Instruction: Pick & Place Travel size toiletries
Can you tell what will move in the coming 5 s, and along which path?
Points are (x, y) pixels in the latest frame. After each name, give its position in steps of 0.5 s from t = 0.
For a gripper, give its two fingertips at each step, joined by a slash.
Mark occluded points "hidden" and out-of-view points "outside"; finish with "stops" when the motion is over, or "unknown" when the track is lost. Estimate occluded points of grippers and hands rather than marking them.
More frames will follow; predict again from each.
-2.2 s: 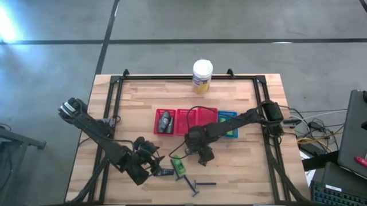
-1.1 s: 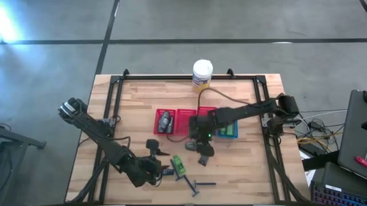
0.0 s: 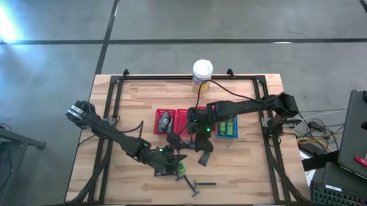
grey bottle: (190, 145) (190, 146) (190, 147) (188, 144) (178, 130) (166, 122) (164, 119) (165, 119) (167, 120) (166, 122) (162, 123)
red plastic basket: (165, 122) (165, 122) (165, 122) (165, 122) (165, 122) (165, 122) (165, 122) (165, 122) (164, 122) (162, 123) (157, 123)
robot's left gripper: (190, 145)/(188, 154) (193, 142)/(192, 151) (196, 140)/(194, 149) (191, 138)/(190, 146) (174, 126)/(177, 133) (155, 123)/(162, 125) (160, 119)/(167, 121) (163, 121)/(169, 123) (163, 122)/(169, 125) (162, 123)/(169, 127) (157, 124)/(165, 128)
robot's right gripper: (196, 152)/(195, 147) (197, 154)/(196, 148) (196, 154)/(195, 149) (196, 151)/(195, 144) (196, 128)/(197, 116) (203, 112)/(209, 101) (204, 114)/(210, 104) stops

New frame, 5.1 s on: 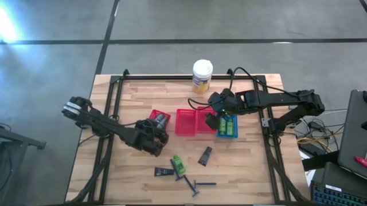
dark grey tube: (205, 156) (205, 156) (205, 156) (205, 156) (205, 156) (205, 156) (201, 147) (199, 126) (204, 116) (204, 118) (204, 121)
robot's left gripper: (156, 124)/(165, 128) (148, 126)/(159, 132) (152, 128)/(161, 138) (163, 153)/(165, 168) (164, 155)/(168, 169) (165, 154)/(170, 167) (165, 152)/(170, 166) (166, 146)/(172, 159) (156, 127)/(165, 137) (154, 105)/(162, 117) (152, 105)/(156, 118)
robot's right gripper: (206, 115)/(212, 103) (206, 115)/(212, 103) (208, 126)/(211, 114) (224, 153)/(217, 142) (213, 158)/(205, 151) (212, 151)/(206, 146) (212, 151)/(209, 149) (199, 126)/(201, 123) (211, 121)/(214, 119) (206, 122)/(210, 122) (202, 126)/(207, 127)

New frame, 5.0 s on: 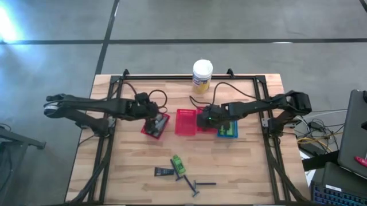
dark grey tube: (164, 172) (164, 172) (164, 172) hidden hidden hidden (179, 139) (188, 136) (190, 135) (190, 134) (192, 132)
robot's left gripper: (152, 105)/(156, 118) (155, 126)/(155, 139) (159, 153)/(156, 168) (169, 165)/(167, 180) (170, 168)/(169, 176) (173, 157)/(173, 162) (183, 135)/(184, 140) (192, 133)/(192, 138) (194, 132)/(194, 137) stops
robot's right gripper: (202, 126)/(207, 127) (205, 125)/(214, 120) (214, 139)/(220, 131) (216, 146)/(223, 136) (219, 148)/(226, 139) (220, 147)/(226, 141) (197, 138)/(202, 136) (192, 136)/(199, 134) (193, 135)/(198, 134) stops

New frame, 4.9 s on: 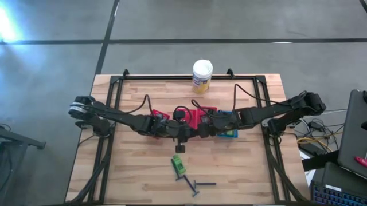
dark grey tube: (191, 133) (198, 129) (204, 124) (209, 120) hidden (210, 121) stops
green bottle: (179, 165) (179, 165) (179, 165) (179, 165) (179, 165) (179, 165) (179, 165) (178, 164) (181, 157) (185, 146) (188, 138)
blue disposable razor: (175, 171) (175, 171) (175, 171) (175, 171) (175, 171) (175, 171) (174, 171) (169, 171) stops
robot's left gripper: (195, 130)/(195, 135) (194, 128)/(194, 134) (181, 121)/(184, 132) (173, 125)/(176, 135) (172, 139)/(171, 149) (182, 158)/(176, 167) (183, 163)/(177, 171) (179, 159)/(174, 166) (179, 155)/(177, 160) (185, 137)/(184, 143) (190, 136)/(190, 142)
robot's right gripper: (194, 133)/(196, 132) (196, 131)/(199, 131) (210, 120)/(213, 119) (213, 117)/(217, 113) (211, 123)/(216, 116) (213, 124)/(220, 113) (214, 123)/(222, 113) (214, 125)/(221, 116) (213, 144)/(221, 137) (196, 143)/(201, 141) (192, 140)/(198, 138)

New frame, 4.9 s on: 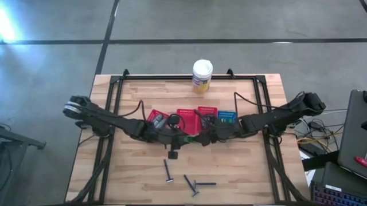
green bottle: (188, 138) (190, 138) (197, 134) (226, 120) (226, 126) (225, 127) (226, 127) (227, 127) hidden hidden hidden
blue disposable razor: (167, 171) (167, 171) (167, 171) (167, 171) (167, 171) (167, 171) (168, 171) (178, 146) (185, 122) stops
robot's left gripper: (189, 136)/(189, 142) (191, 135)/(191, 141) (190, 133)/(191, 142) (174, 141)/(173, 152) (170, 157)/(163, 167) (169, 166)/(162, 172) (168, 170)/(167, 172) (183, 150)/(183, 151) (190, 117)/(190, 117) (182, 117)/(182, 117) (181, 117)/(185, 117)
robot's right gripper: (192, 140)/(198, 138) (194, 140)/(197, 139) (200, 136)/(202, 136) (229, 124)/(233, 123) (225, 127)/(233, 124) (222, 128)/(232, 122) (223, 130)/(232, 124) (217, 133)/(223, 129) (206, 131)/(210, 124) (212, 128)/(218, 122) (212, 127)/(219, 122)

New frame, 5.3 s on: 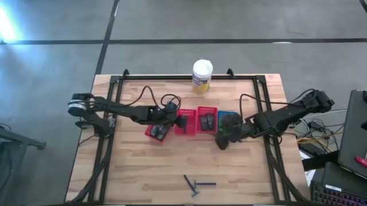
blue disposable razor: (204, 184) (204, 184) (204, 184) (204, 184) (193, 171) (182, 158) (177, 153) (177, 153) (176, 153) (177, 136) (179, 120)
robot's left gripper: (182, 119)/(186, 120) (184, 131)/(184, 137) (176, 134)/(177, 140) (172, 143)/(171, 149) (163, 157)/(161, 164) (171, 151)/(170, 157) (177, 146)/(176, 151) (179, 148)/(178, 150) (179, 149)/(179, 150) (179, 144)/(179, 145) (186, 111)/(187, 112)
robot's right gripper: (214, 134)/(219, 128) (218, 164)/(217, 154) (212, 190)/(210, 180) (208, 190)/(208, 185) (202, 182)/(202, 182) (185, 161)/(185, 160) (177, 156)/(177, 156) (178, 156)/(178, 156) (178, 154)/(178, 154) (200, 139)/(205, 137) (220, 128)/(225, 126)

